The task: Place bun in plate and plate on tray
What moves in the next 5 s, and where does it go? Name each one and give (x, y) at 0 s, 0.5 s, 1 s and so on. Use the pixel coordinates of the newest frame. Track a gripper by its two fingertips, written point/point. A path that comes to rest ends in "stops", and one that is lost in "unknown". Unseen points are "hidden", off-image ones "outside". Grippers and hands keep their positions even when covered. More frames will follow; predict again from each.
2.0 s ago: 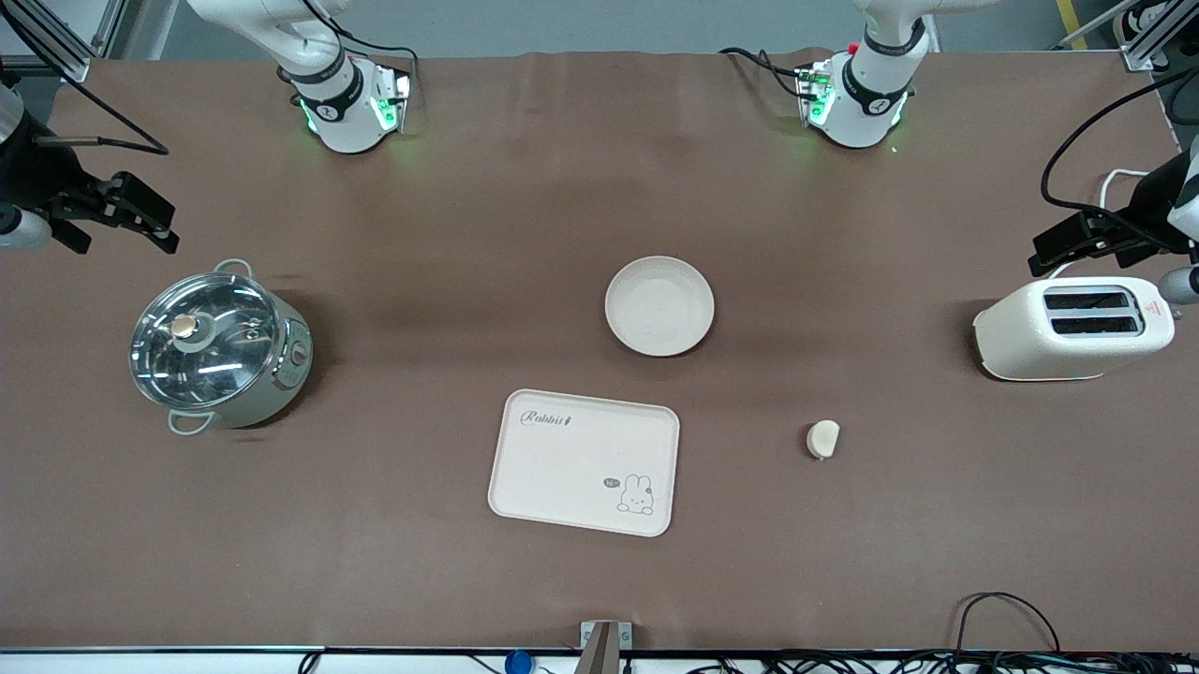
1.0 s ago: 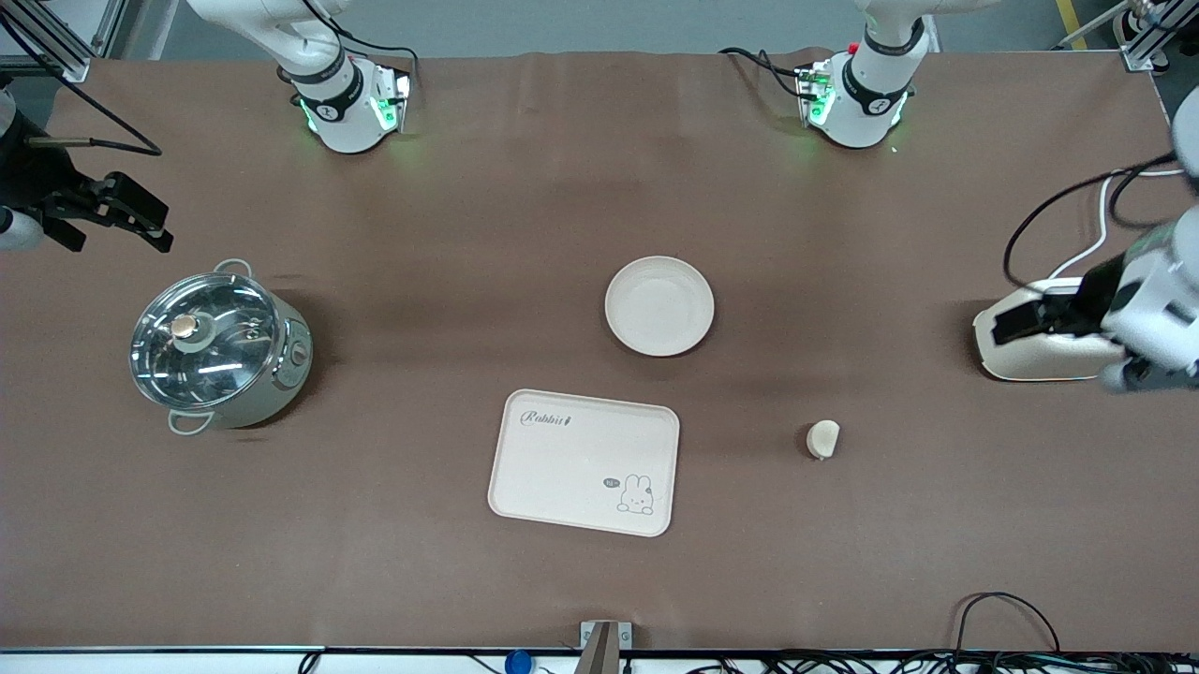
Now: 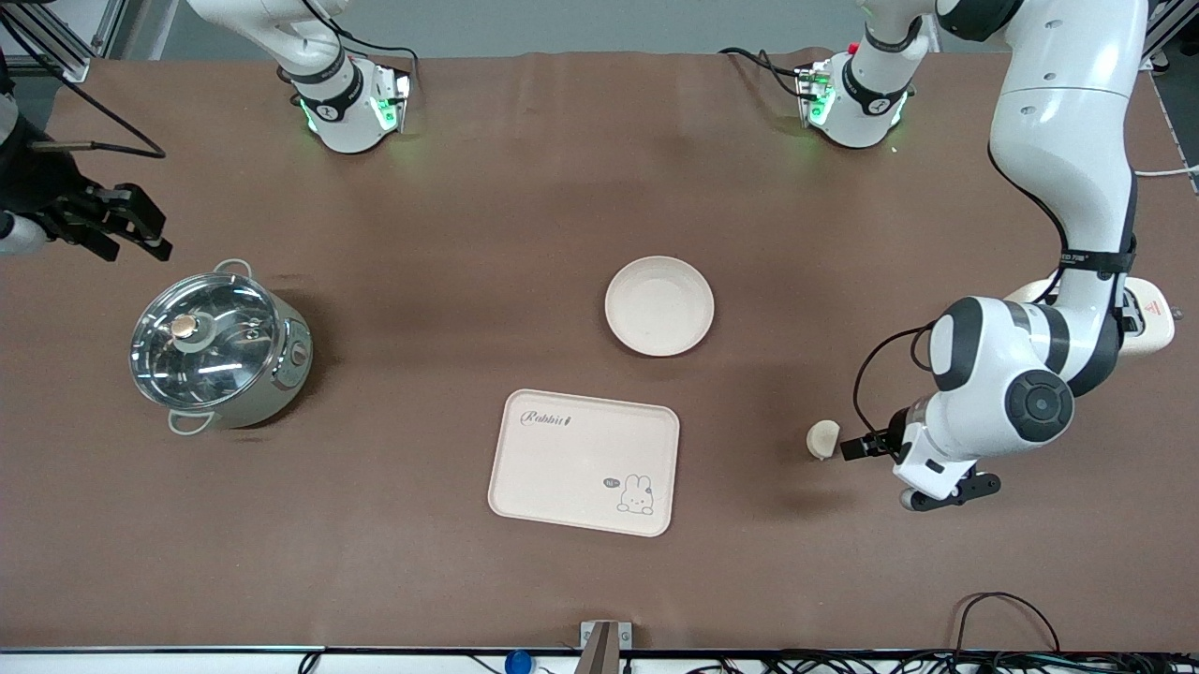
robot's left gripper: (850, 451)/(900, 438) (826, 445)/(874, 433) (808, 439)/(855, 427) (808, 436)/(854, 425) (805, 433)/(850, 422) (812, 430)/(837, 425) (822, 430)/(827, 429) (780, 423)/(785, 421) (699, 353)/(704, 351) (655, 304)/(660, 301) (646, 310)/(663, 298)
robot's right gripper: (114, 253)/(167, 253) (76, 258)/(143, 257) (65, 260)/(132, 256) (57, 258)/(130, 254) (55, 254)/(133, 254) (55, 253)/(134, 254) (73, 256)/(131, 257) (93, 256)/(124, 256) (60, 250)/(138, 251) (69, 251)/(146, 252) (111, 258)/(138, 258)

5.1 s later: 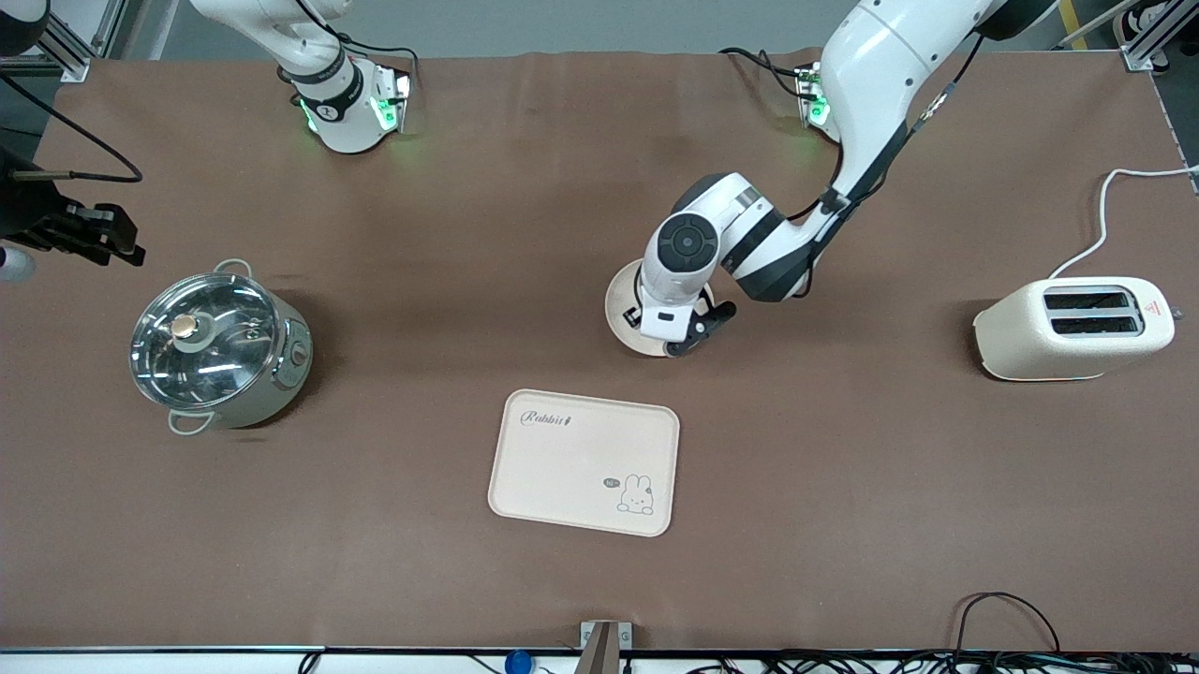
small white bun: hidden hidden (656, 315) (656, 317) (657, 319) (658, 322) (664, 365) (634, 414) (600, 459) stops
round white plate: (659, 305) (659, 305) (659, 305) (660, 310) (661, 315) (661, 320) (657, 365) (627, 413) (594, 457) stops
robot's left gripper: (644, 316)/(667, 299) (693, 315)/(744, 280) (863, 350)/(929, 326) (966, 338)/(1044, 330) (999, 312)/(1083, 310) (1010, 301)/(1091, 301) (1014, 300)/(1095, 299) (1015, 300)/(1096, 299) (1014, 303)/(1094, 301) stops
robot's right gripper: (110, 258)/(139, 258) (159, 242)/(225, 234) (382, 300)/(435, 298) (537, 312)/(583, 315) (584, 314)/(622, 318) (607, 317)/(613, 318) (615, 339)/(617, 340) (532, 429)/(534, 430) (522, 441)/(539, 443) (398, 468)/(448, 472) (247, 419)/(306, 423)

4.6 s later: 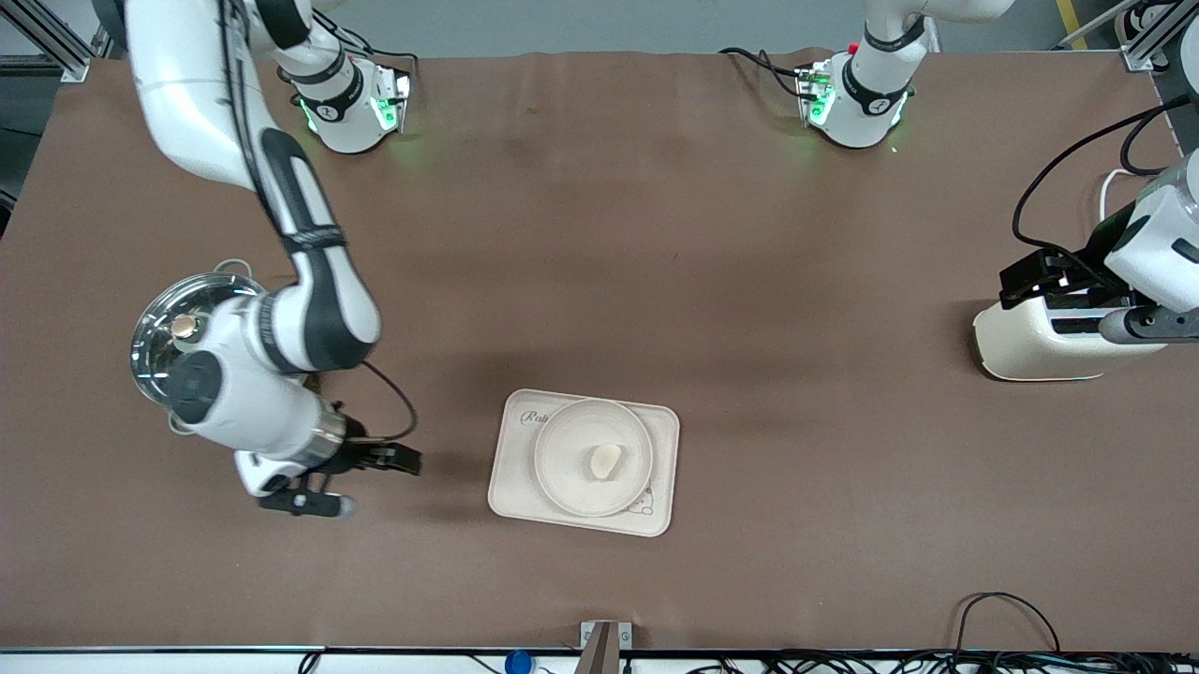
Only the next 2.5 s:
robot's left gripper: (1005, 303)/(1086, 301) (1005, 303)/(1086, 301) (998, 297)/(1077, 296) (999, 300)/(1077, 297) (1005, 300)/(1084, 297) (1043, 276)/(1124, 272)
robot's right gripper: (361, 464)/(411, 469) (214, 398)/(273, 401) (95, 292)/(168, 295) (54, 254)/(133, 256) stops

